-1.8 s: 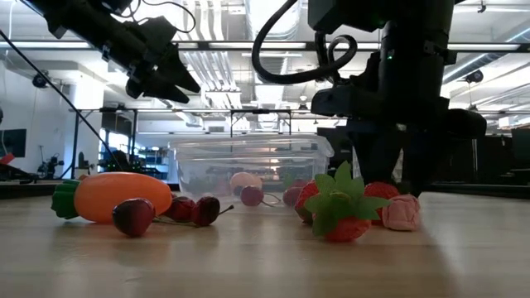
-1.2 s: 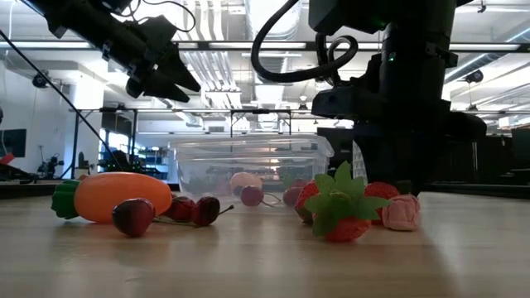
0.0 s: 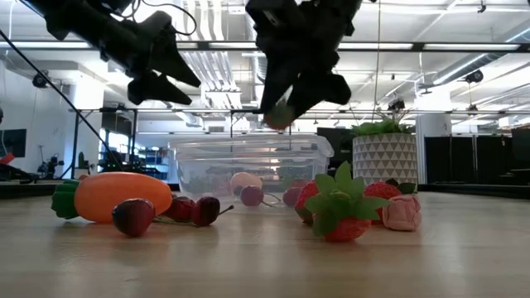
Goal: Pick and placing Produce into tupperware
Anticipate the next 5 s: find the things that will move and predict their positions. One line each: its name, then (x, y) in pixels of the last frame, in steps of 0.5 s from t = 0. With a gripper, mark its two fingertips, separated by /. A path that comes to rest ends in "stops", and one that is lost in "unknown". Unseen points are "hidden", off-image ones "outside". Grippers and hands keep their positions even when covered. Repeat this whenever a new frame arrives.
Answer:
red toy strawberry: (279, 117) (238, 188) stops
red toy strawberry: (380, 202) (380, 202) (380, 202) (380, 202) (380, 202) (380, 202) (378, 202) (370, 201) (362, 200) (342, 135) (304, 129)
robot's right gripper: (265, 111)/(281, 124) (358, 100)/(348, 111) (406, 126)/(386, 127) (397, 163)/(385, 160) (384, 185)/(374, 179) (382, 200)/(372, 192) (375, 205)/(366, 198) (369, 211)/(367, 205) (359, 208)/(360, 205) (352, 143)/(353, 147) (284, 110)/(291, 117)

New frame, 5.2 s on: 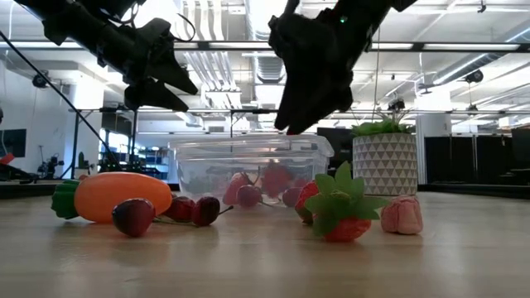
pink fabric rosebud: (402, 214) (402, 214) (402, 214) (402, 214) (404, 215) (405, 202) (336, 104) (298, 120) hidden hidden hidden
robot's right gripper: (280, 127)/(289, 134) (397, 67)/(381, 90) (435, 167)/(421, 167) (398, 211)/(394, 200) (395, 219)/(392, 212) (403, 216)/(402, 214) (306, 87)/(312, 96) (276, 107)/(292, 120) (349, 101)/(369, 127) (278, 157)/(329, 173) (300, 166)/(347, 175)

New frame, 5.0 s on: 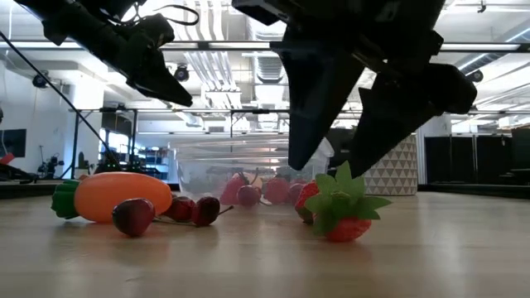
red toy strawberry: (233, 189) (233, 189) (233, 189) (233, 189) (233, 189) (233, 189) (218, 189) (212, 188) stops
red toy strawberry: (316, 202) (316, 202) (317, 202) (323, 202) (329, 201) (327, 91) (285, 164) (285, 187) stops
robot's left gripper: (191, 103)/(191, 100) (191, 103)/(191, 99) (194, 98)/(195, 94) (206, 74)/(210, 63) (212, 60)/(218, 40) (210, 75)/(215, 61) (177, 121)/(176, 112) (175, 105)/(175, 95) (176, 112)/(176, 103) (176, 112)/(175, 103) (173, 116)/(173, 107)
robot's right gripper: (298, 164)/(346, 173) (293, 194)/(339, 199) (296, 204)/(338, 208) (302, 207)/(338, 211) (308, 210)/(338, 212) (305, 117)/(335, 131) (264, 91)/(291, 105) (282, 32)/(324, 69) (312, 64)/(398, 108) (300, 125)/(385, 149) (303, 162)/(389, 183)

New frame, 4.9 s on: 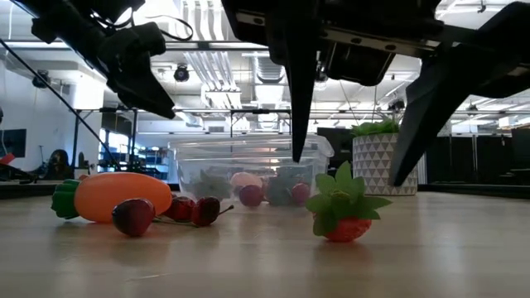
toy strawberry with large green leaves: (344, 209) (344, 209) (362, 210) (364, 197) (306, 128) (258, 153) (241, 188) stops
robot's left gripper: (173, 115)/(173, 107) (174, 115)/(173, 107) (175, 114)/(175, 105) (175, 114)/(175, 105) (175, 114)/(175, 105) (178, 111)/(178, 101) (178, 111)/(178, 102) (190, 107)/(192, 97) (194, 99)/(193, 85) (178, 126)/(171, 119) (182, 104)/(183, 88)
robot's right gripper: (304, 159)/(392, 181) (315, 184)/(400, 203) (329, 209)/(414, 225) (341, 211)/(392, 221) (274, 122)/(311, 136) (257, 122)/(286, 131) (261, 93)/(296, 109) (322, 80)/(352, 102) (327, 71)/(372, 92) (344, 67)/(393, 87) outside

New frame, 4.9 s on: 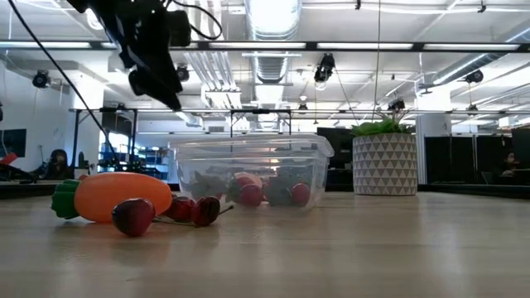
robot's left gripper: (180, 107)/(181, 92) (193, 84)/(194, 64) (186, 67)/(187, 44) (192, 77)/(194, 56) (198, 85)/(202, 64) (208, 74)/(212, 51) (214, 76)/(220, 55) (226, 128)/(236, 111) (248, 123)/(251, 104) (234, 123)/(234, 121) (231, 123)/(228, 126)
robot's right gripper: outside outside outside/(318, 6) (372, 28)/(381, 47) (400, 67)/(410, 83) (404, 40)/(402, 61) (426, 31)/(416, 55) (424, 52)/(415, 74) stops

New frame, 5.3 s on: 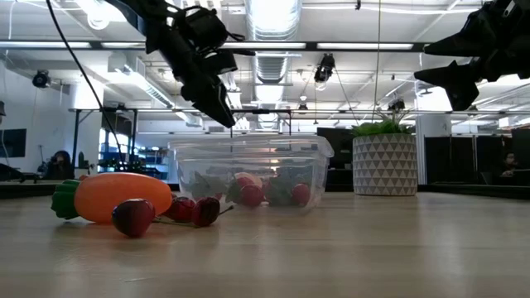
peach-coloured oval toy fruit: (246, 184) (246, 184) (246, 184) (246, 184) (246, 184) (246, 184) (246, 183) (248, 171) (248, 116) (248, 110) (250, 178)
robot's left gripper: (233, 125)/(230, 127) (240, 152)/(237, 156) (243, 155)/(241, 157) (243, 159)/(241, 162) (243, 178)/(240, 182) (243, 190)/(240, 196) (246, 186)/(244, 191) (247, 177)/(246, 180) (253, 107)/(254, 98) (248, 106)/(249, 91) (246, 129)/(254, 113)

